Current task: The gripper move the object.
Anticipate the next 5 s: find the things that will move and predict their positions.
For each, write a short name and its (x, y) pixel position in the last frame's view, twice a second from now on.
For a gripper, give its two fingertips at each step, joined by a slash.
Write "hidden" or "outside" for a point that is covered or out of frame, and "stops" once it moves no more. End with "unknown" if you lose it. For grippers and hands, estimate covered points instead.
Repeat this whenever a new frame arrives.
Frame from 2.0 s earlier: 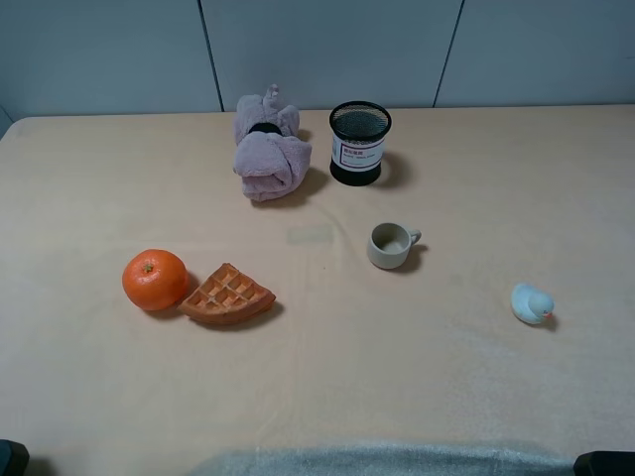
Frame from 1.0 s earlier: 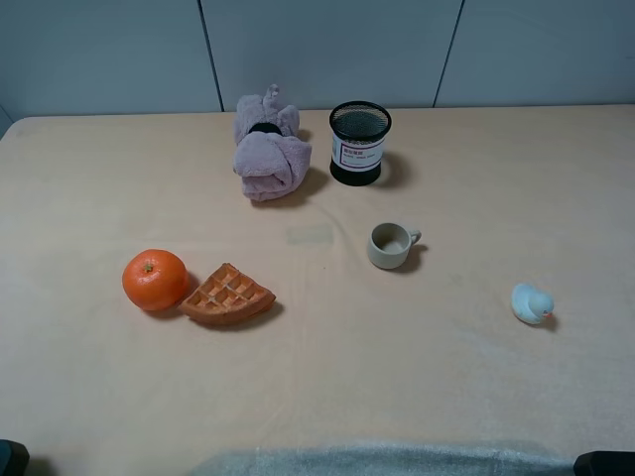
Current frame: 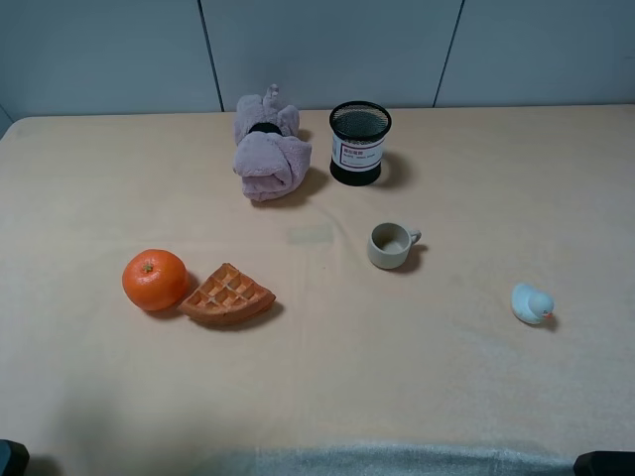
black robot gripper: outside outside (57, 275)/(28, 239) (96, 285)/(74, 245) (109, 295)/(94, 252) (122, 307)/(114, 260) (130, 313)/(128, 265) (138, 314)/(137, 264) (146, 314)/(147, 263) (153, 313)/(154, 260) (150, 306)/(151, 253)

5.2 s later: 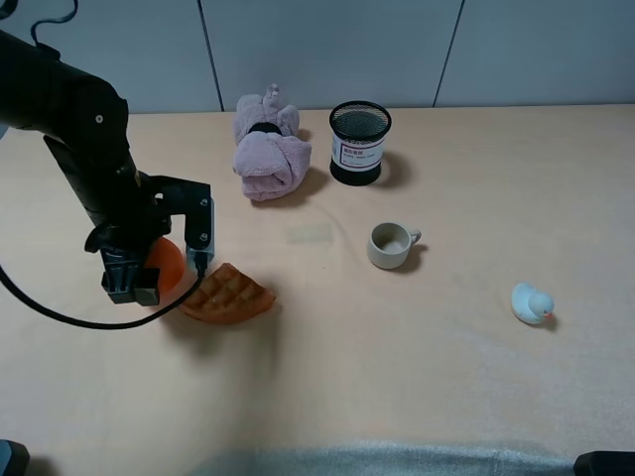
orange tangerine: (152, 268) (144, 249) (157, 229) (178, 208) (212, 197) (261, 211) (310, 223) (352, 242) (380, 268) (388, 287) (389, 298)
black robot gripper: (149, 303)/(150, 250) (143, 290)/(141, 233) (157, 273)/(151, 215) (181, 254)/(171, 195) (218, 245)/(205, 184) (267, 257)/(257, 194) (319, 270)/(306, 206) (367, 287)/(347, 223) (399, 311)/(373, 247) (408, 329)/(382, 266) (410, 338)/(381, 277)

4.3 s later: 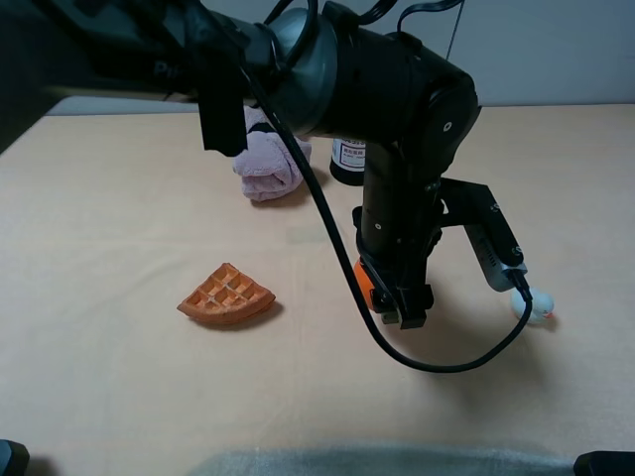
orange tangerine: (388, 282) (389, 293) (390, 304) (391, 310) stops
black robot gripper: (407, 325)/(382, 262) (409, 334)/(381, 272) (411, 342)/(380, 283) (413, 347)/(381, 287) (415, 348)/(382, 284) (417, 348)/(383, 282) (422, 336)/(392, 271) (423, 320)/(397, 250) (430, 280)/(405, 207) (437, 224)/(411, 146) (420, 163)/(387, 76)

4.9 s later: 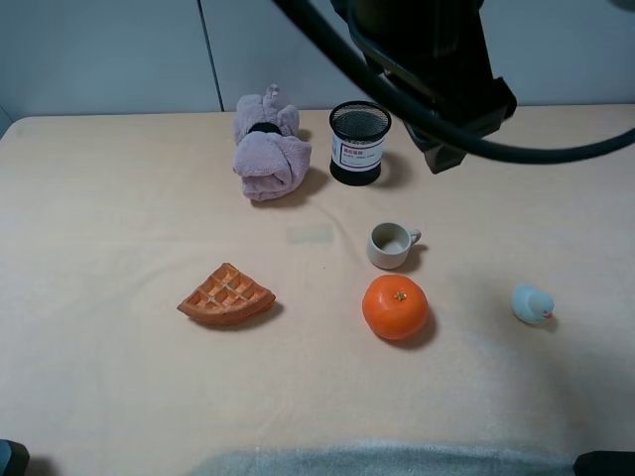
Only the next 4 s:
black robot gripper: (446, 169)/(417, 79) (337, 145)/(295, 66) (229, 121)/(173, 52) (169, 107)/(104, 45) outside outside outside outside outside

